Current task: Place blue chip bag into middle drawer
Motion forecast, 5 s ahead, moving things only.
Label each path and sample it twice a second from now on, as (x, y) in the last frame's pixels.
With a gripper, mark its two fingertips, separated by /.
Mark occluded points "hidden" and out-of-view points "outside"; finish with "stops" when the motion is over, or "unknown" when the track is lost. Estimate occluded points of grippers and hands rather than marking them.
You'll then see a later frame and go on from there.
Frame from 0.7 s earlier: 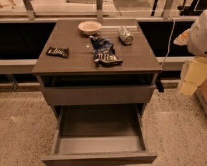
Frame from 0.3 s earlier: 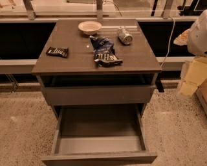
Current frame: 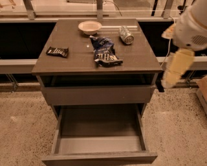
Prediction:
blue chip bag: (105, 52) (105, 52) (105, 52) (105, 52) (105, 52) (104, 53) (111, 51) (119, 52) (123, 60) (120, 71) (111, 81)
robot gripper with yellow fingers: (166, 86)/(164, 79) (142, 65)/(141, 57) (124, 55)/(124, 48) (110, 52)/(111, 43) (98, 53)/(101, 44) (98, 52)/(99, 47) (104, 49)/(105, 46) (113, 49)/(114, 45) (118, 57)/(118, 53) (114, 66)/(114, 62) (106, 77)/(106, 72)

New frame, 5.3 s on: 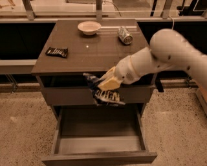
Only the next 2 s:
blue chip bag: (103, 91) (97, 112) (95, 119) (98, 119) (104, 126)
robot gripper with yellow fingers: (99, 87)/(100, 83) (93, 108)/(94, 104) (92, 115)/(94, 111) (93, 116)/(95, 110) (93, 124)/(95, 112)

